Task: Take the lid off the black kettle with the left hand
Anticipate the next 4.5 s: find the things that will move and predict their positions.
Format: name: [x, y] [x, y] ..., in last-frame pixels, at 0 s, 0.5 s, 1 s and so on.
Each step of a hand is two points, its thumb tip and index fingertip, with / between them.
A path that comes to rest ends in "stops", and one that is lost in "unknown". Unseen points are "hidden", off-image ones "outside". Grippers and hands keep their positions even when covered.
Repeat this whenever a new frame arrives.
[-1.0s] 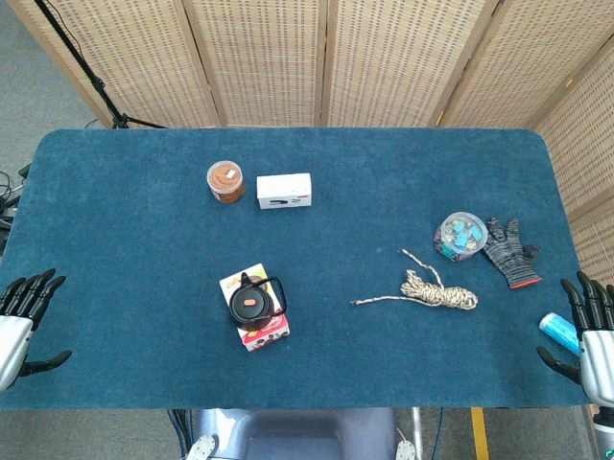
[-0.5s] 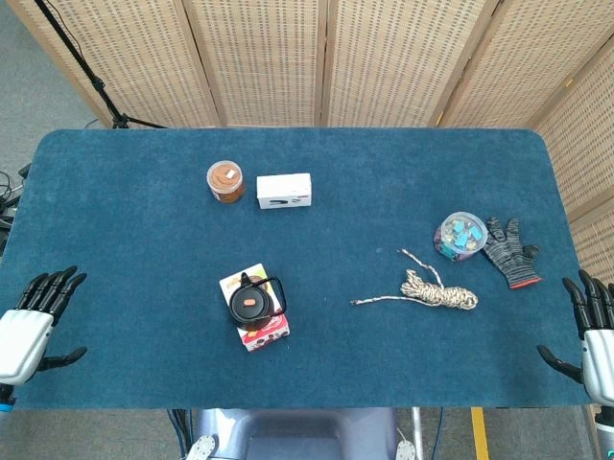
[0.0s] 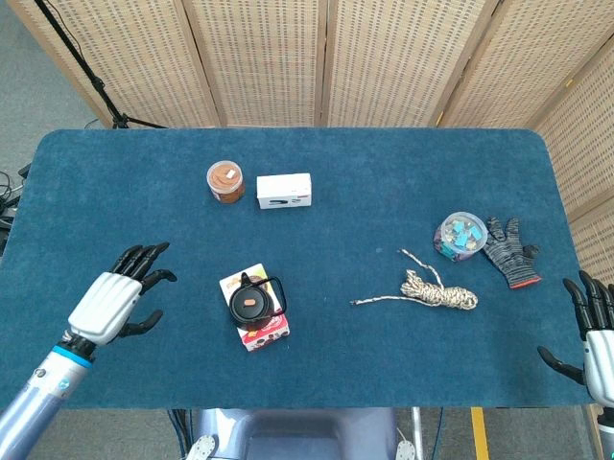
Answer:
black kettle lid with orange knob: [249, 303] [249, 303] [249, 303] [249, 303] [250, 303] [245, 298] [217, 277] [196, 271] [195, 276] [195, 276]
left robot hand: [161, 311]/[176, 280] [233, 308]/[246, 281] [244, 309]/[254, 289] [245, 307]/[251, 293] [245, 306]/[250, 294] [239, 302]/[244, 290] [212, 281]/[216, 268] [190, 277]/[195, 256] [166, 288]/[169, 239] [134, 289]/[129, 223]

